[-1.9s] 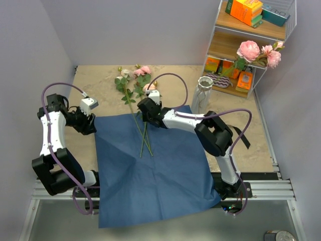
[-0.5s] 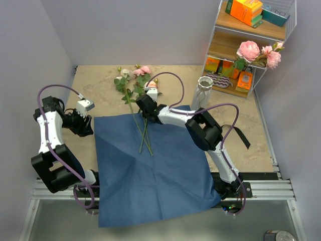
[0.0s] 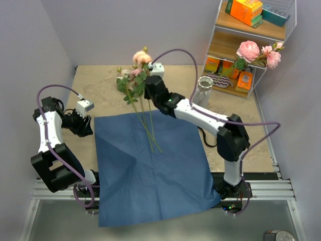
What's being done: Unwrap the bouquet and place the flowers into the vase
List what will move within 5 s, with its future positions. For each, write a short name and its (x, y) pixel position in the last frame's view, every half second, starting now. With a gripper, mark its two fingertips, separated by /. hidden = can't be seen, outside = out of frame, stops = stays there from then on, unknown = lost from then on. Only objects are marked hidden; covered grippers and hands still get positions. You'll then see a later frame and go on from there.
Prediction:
peach rose stem: (146, 89) (192, 34) (208, 28) (218, 30) (213, 38) (209, 52) (208, 63) stops
white rose stem: (136, 106) (136, 106) (136, 106) (136, 106) (136, 106) (136, 106) (136, 106) (136, 106) (136, 106) (136, 106) (133, 94)
robot's left gripper: (87, 128)/(93, 133) (89, 129)/(94, 133) (89, 127)/(94, 131) (86, 123)/(94, 131) (84, 121)/(94, 130) (84, 120)/(94, 129) (84, 120)/(95, 129) (85, 121)/(95, 131) stops
robot's right gripper: (148, 87)/(148, 87) (195, 30)/(195, 30) (216, 23)/(216, 23) (219, 24)/(219, 24) (210, 35)/(210, 35) (198, 55)/(214, 57) (158, 80)/(176, 80) (136, 96)/(144, 93) (138, 105)/(144, 102) (131, 109)/(140, 104) (133, 109)/(136, 107)

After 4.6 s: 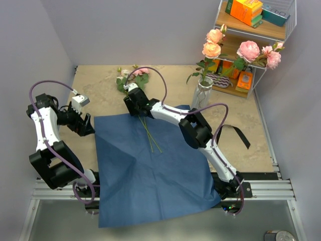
white rose stem: (136, 106) (131, 90) (126, 74) (166, 47) (206, 29) (216, 28) (215, 29) (214, 36) (193, 59) (187, 65) (187, 58)
robot's right gripper: (131, 110)/(139, 106) (134, 108)/(134, 108) (130, 94)/(130, 94) (173, 33)/(173, 32) (205, 27)/(205, 27) (219, 14)/(219, 14) (217, 15)/(217, 15) (210, 41)/(215, 42) (192, 61)/(206, 62) (148, 78)/(162, 73) (131, 109)/(141, 101)

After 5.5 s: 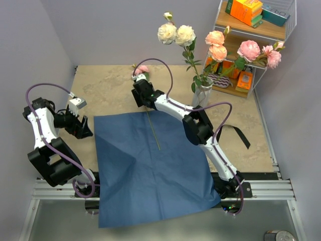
pink rose stem: (145, 103) (145, 103) (144, 103) (127, 80) (148, 51) (181, 40) (215, 32) (222, 33) (224, 52) (225, 62) (224, 62)
robot's left gripper: (82, 125)/(93, 134) (82, 126)/(92, 134) (81, 126)/(91, 134) (80, 126)/(90, 134) (80, 125)/(91, 133) (80, 124)/(91, 132) (80, 123)/(90, 131) (78, 122)/(88, 130) (78, 122)/(88, 130) (77, 120)/(88, 129) (80, 122)/(91, 130)
robot's right gripper: (141, 101)/(150, 97) (140, 103)/(146, 101) (143, 103)/(143, 103) (129, 84)/(129, 84) (152, 57)/(152, 57) (216, 30)/(216, 30) (227, 18)/(227, 18) (223, 19)/(223, 19) (215, 40)/(226, 42) (201, 56)/(225, 61) (188, 106)/(209, 105)

